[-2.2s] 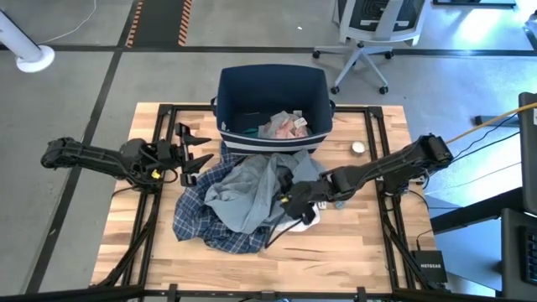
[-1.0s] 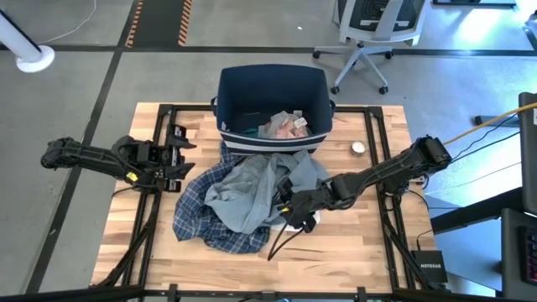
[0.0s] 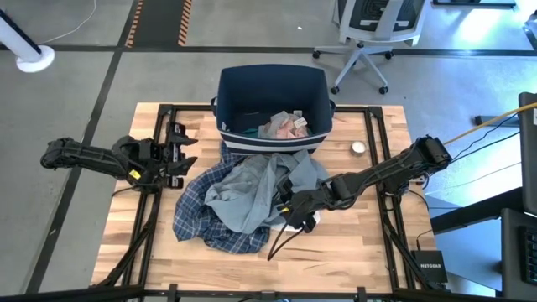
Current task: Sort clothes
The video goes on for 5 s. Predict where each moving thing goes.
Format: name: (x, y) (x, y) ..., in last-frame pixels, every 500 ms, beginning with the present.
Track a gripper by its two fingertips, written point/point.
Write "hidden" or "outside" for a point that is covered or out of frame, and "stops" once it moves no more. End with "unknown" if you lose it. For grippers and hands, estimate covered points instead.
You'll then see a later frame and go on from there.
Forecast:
robot's left gripper: (197, 141)/(197, 156) (197, 140)/(198, 156) (198, 139)/(199, 155) (201, 127)/(205, 140) (201, 125)/(205, 138) (200, 125)/(205, 138) (184, 125)/(186, 138) (182, 125)/(184, 139) (179, 132)/(179, 147) (185, 124)/(188, 137) (187, 123)/(191, 136)
robot's right gripper: (281, 214)/(274, 204) (280, 215)/(273, 205) (278, 225)/(271, 216) stops

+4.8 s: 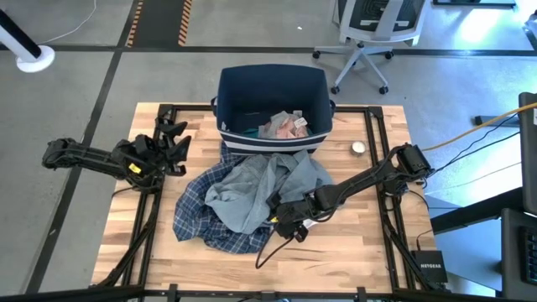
white cloth: (297, 216) (297, 216) (305, 217) (312, 218) (312, 218) (312, 218) (313, 218) (308, 194) (299, 155) (290, 116) (287, 118)
light blue shirt: (265, 190) (265, 190) (274, 193) (282, 196) stops
navy plaid shirt: (221, 208) (221, 208) (233, 213) (243, 216) stops
robot's right gripper: (275, 227)/(268, 218) (275, 229)/(268, 220) (313, 231)/(305, 222) (334, 216)/(328, 206) (333, 224)/(329, 213) (329, 213)/(327, 209) (336, 212)/(335, 212) (320, 211)/(319, 210) (311, 150)/(311, 149) (301, 74)/(301, 72) (311, 43)/(311, 42)

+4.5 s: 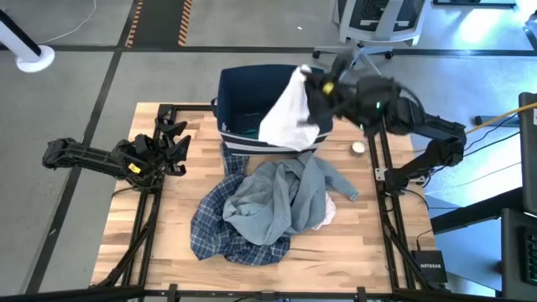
white cloth: (290, 116) (287, 118) (283, 121) (280, 123) (277, 125) stops
robot's right gripper: (301, 74)/(301, 72) (311, 43)/(311, 42) (293, 77)/(294, 72) (300, 102)/(300, 91) (314, 173)/(309, 162) (326, 212)/(321, 203) (336, 218)/(333, 209) (334, 218)/(333, 208) (327, 218)/(326, 203) (326, 217)/(324, 208) (339, 228)/(338, 226)

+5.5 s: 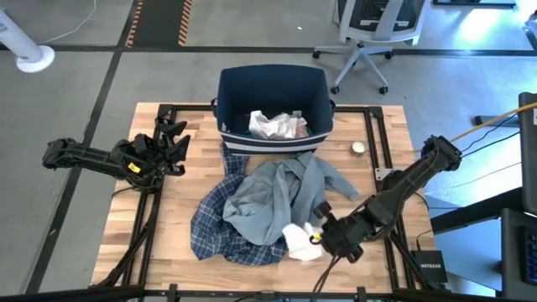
pale pink cloth: (303, 242) (284, 175) (288, 126) (291, 109) (292, 127) stops
light blue shirt: (281, 198) (281, 198) (281, 198) (281, 198) (281, 198) (281, 198) (281, 198) (281, 198) (286, 195) (309, 183) (332, 172)
robot's right gripper: (321, 237)/(320, 236) (302, 170)/(302, 168) (310, 98)/(310, 96) (308, 103)/(308, 95) (309, 132)/(307, 118) (299, 187)/(293, 176) (312, 214)/(304, 206) (309, 210)/(302, 203) (307, 196)/(306, 196) (332, 137)/(332, 137) (337, 143)/(337, 139)

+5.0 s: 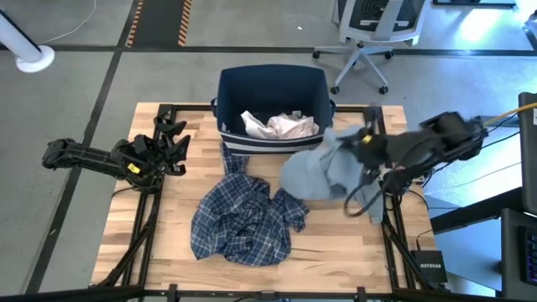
light blue shirt: (332, 172) (327, 186) (323, 189) (327, 197) (341, 212) (345, 216) stops
robot's right gripper: (337, 143)/(337, 139) (317, 179)/(313, 168) (308, 185)/(303, 170) (332, 206)/(325, 191) (294, 212)/(286, 196) (266, 220)/(256, 209) (249, 230)/(239, 220) (239, 247)/(228, 235) (241, 238)/(231, 222) (247, 249)/(237, 231) (244, 242)/(238, 224)

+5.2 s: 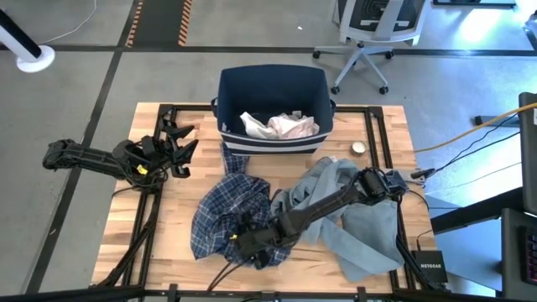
navy plaid shirt: (243, 218) (243, 218) (242, 216) (243, 219) (243, 221) (243, 223) (241, 206) (250, 151) (264, 116) (268, 117) (268, 123)
robot's right gripper: (242, 251)/(234, 233) (242, 234)/(237, 217) (241, 222)/(235, 206) (248, 227)/(243, 212) (246, 230)/(246, 229) (243, 227)/(243, 225) (248, 195)/(248, 194) (272, 132)/(272, 131) (297, 58)/(298, 57) (291, 76)/(294, 72) (290, 83)/(297, 70)

